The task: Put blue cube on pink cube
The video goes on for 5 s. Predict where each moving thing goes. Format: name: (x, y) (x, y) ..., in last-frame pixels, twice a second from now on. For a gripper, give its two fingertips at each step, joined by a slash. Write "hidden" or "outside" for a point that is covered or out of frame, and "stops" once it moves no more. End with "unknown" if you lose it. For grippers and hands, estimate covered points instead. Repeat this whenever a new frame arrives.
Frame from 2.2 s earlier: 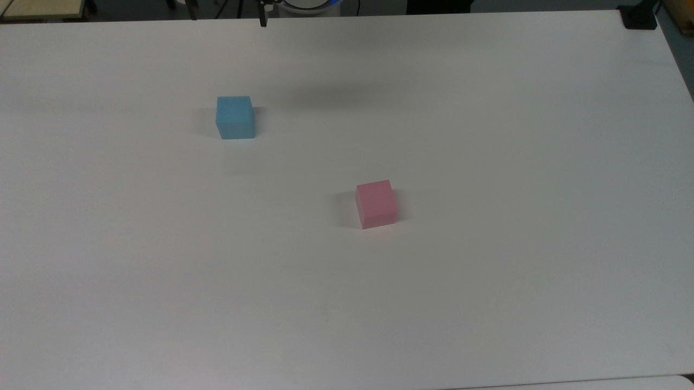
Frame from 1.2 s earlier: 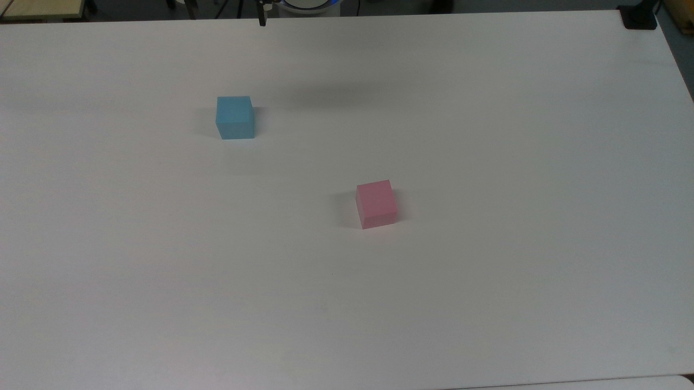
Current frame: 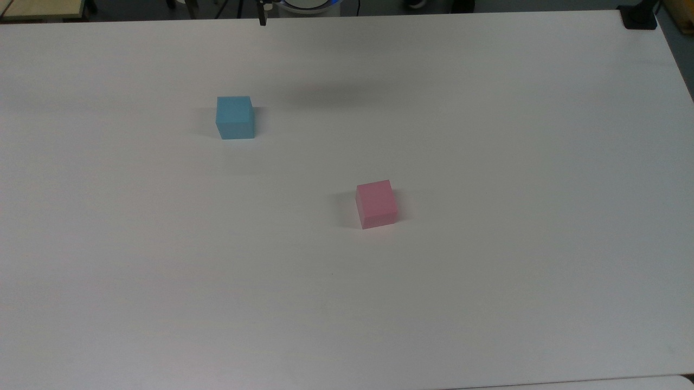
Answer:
blue cube: (235, 117) (235, 117) (235, 117) (235, 117) (235, 117) (235, 117) (235, 117) (234, 117) (231, 118) (227, 113) (224, 83)
black two-finger gripper: (194, 18)/(262, 25) (195, 17)/(263, 24) (194, 11)/(263, 17) outside outside (194, 70)/(252, 75) (200, 95)/(252, 99) (200, 107)/(250, 111) (205, 112)/(248, 116) (209, 110)/(244, 113) (202, 77)/(243, 83)

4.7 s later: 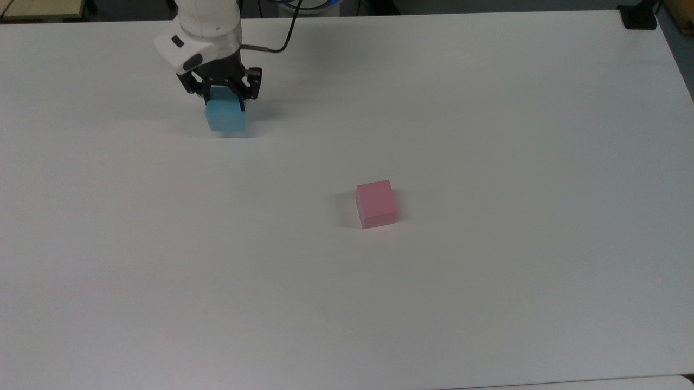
blue cube: (226, 108) (226, 74) (260, 70) (303, 129) (341, 166) (363, 165) (378, 165) (374, 175) (376, 185) (378, 188) (378, 190)
black two-finger gripper: (207, 106)/(243, 109) (203, 67)/(246, 74) (237, 66)/(281, 69) (282, 125)/(324, 126) (320, 166)/(362, 163) (340, 165)/(385, 159) (355, 166)/(398, 159) (353, 175)/(394, 169) (355, 185)/(395, 180) (358, 188)/(398, 183) (354, 188)/(402, 185)

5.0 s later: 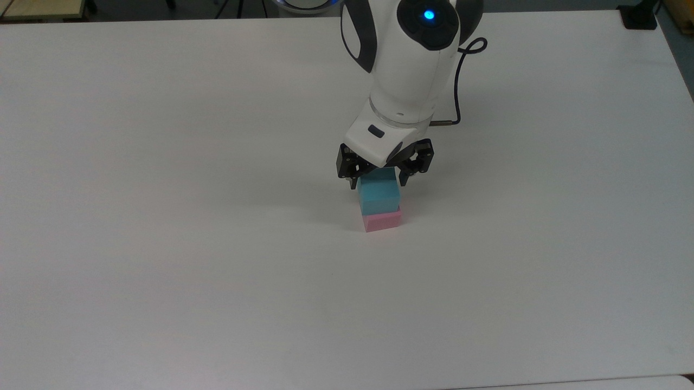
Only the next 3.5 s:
black two-finger gripper: (354, 188)/(402, 185) (354, 188)/(409, 187) (275, 92)/(337, 112) (195, 6)/(258, 29) (175, 11)/(245, 23) outside outside outside

